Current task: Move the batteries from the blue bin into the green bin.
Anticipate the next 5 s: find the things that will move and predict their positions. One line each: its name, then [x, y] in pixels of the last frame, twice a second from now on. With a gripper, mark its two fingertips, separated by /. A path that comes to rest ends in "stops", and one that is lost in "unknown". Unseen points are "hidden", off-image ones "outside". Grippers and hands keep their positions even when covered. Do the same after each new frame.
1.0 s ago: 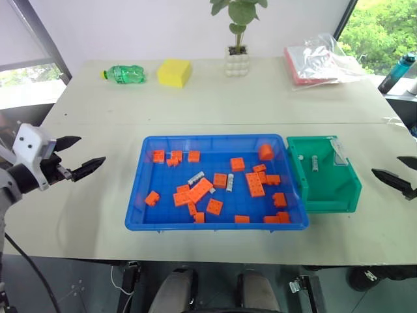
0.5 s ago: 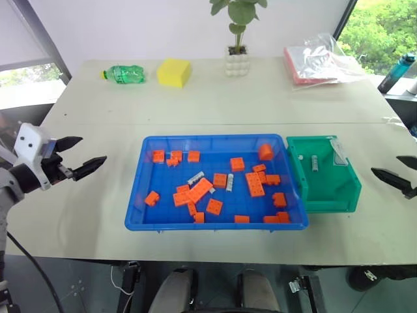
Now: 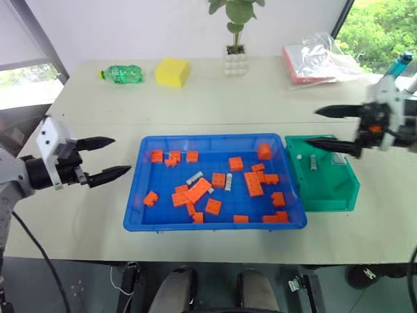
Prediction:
grey battery: [195, 178] [188, 179] [190, 177] [190, 177] [189, 178] [187, 179] [187, 179] [187, 179] [221, 178] [264, 177] [306, 177]
long orange toy brick: [198, 190] [192, 191] [194, 190] [194, 190] [194, 190] [156, 179] [154, 176] [154, 176] [155, 175] [157, 174] [159, 173]
left gripper: [116, 140]/[132, 166] [147, 164]/[152, 202] [138, 162]/[147, 195] [143, 166]/[152, 200] [143, 160]/[152, 194] [144, 158]/[154, 192] [145, 160]/[155, 194] [145, 156]/[156, 190] [149, 152]/[159, 184] [153, 146]/[164, 177] [157, 140]/[168, 170]
right gripper: [313, 112]/[303, 140] [192, 160]/[205, 192] [197, 160]/[211, 189] [184, 176]/[199, 202] [189, 183]/[199, 197] [156, 170]/[158, 187] [172, 156]/[178, 183] [182, 162]/[189, 184] [218, 156]/[217, 171] [262, 141]/[256, 156] [306, 127]/[295, 141]

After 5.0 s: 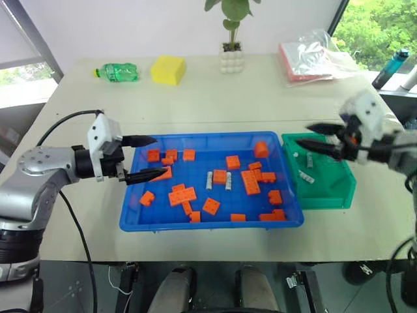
grey battery: [306, 177] hidden hidden hidden [304, 185] [304, 185] [304, 187] [305, 189] [306, 190] [310, 191] [315, 192]
grey battery: [209, 181] [212, 181] [209, 181] [210, 176] [284, 163] [307, 171] hidden hidden [311, 173] stops
grey battery: [229, 181] [231, 182] [228, 181] [228, 181] [229, 181] [229, 181] [229, 181] [234, 178] [239, 171] [276, 159] [302, 178]
left gripper: [157, 140]/[168, 170] [159, 146]/[169, 177] [158, 149]/[168, 182] [162, 146]/[171, 178] [165, 142]/[175, 174] [167, 142]/[176, 173] [169, 147]/[177, 179] [171, 149]/[180, 183] [176, 153]/[182, 187] [168, 149]/[174, 183] [153, 140]/[158, 174]
right gripper: [306, 127]/[295, 141] [210, 157]/[210, 175] [209, 167]/[205, 193] [209, 166]/[205, 186] [287, 150]/[274, 167] [299, 147]/[282, 168] [246, 162]/[240, 187] [238, 165]/[232, 189] [241, 161]/[235, 181] [296, 141]/[286, 164] [351, 148]/[342, 176]

